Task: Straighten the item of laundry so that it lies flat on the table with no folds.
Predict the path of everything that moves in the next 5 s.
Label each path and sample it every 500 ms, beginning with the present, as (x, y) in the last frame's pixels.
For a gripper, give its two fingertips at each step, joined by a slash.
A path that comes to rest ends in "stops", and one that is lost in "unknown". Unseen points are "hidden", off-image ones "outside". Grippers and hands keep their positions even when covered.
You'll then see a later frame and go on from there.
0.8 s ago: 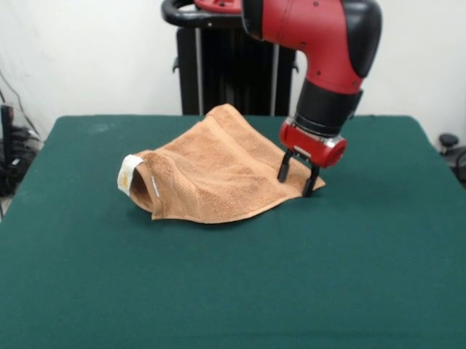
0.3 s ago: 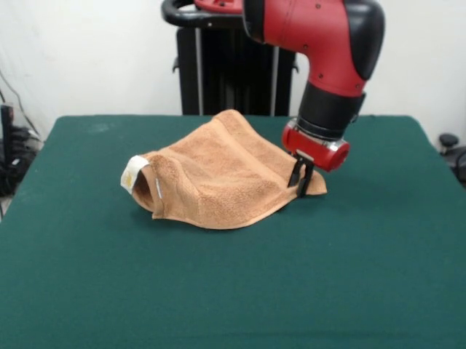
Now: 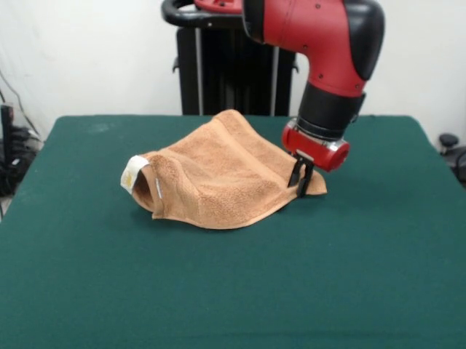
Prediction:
orange towel: (221, 174) (221, 174) (221, 174) (221, 174) (221, 174) (231, 177) (250, 184) (271, 191) (289, 197) (314, 204) (337, 213)
gripper: (294, 191)/(294, 191) (295, 191)/(295, 191) (295, 192)/(295, 192) (296, 192)/(296, 192) (296, 192)/(296, 192) (306, 193)/(306, 193) (331, 199)/(331, 199) (355, 203)/(355, 203) (378, 207)/(378, 207) (406, 207)/(406, 207) (436, 205)/(436, 205)

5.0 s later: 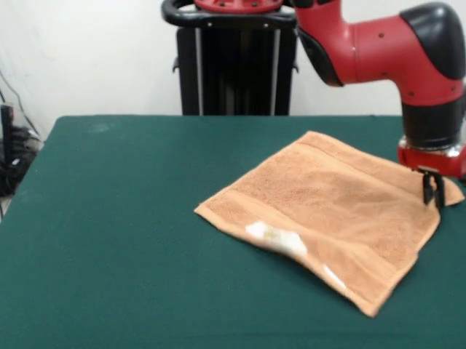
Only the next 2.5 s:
gripper: (436, 205)/(436, 205) (449, 205)/(445, 204) outside/(447, 204) outside/(442, 199) (411, 187)/(387, 180) (338, 175)/(318, 164)

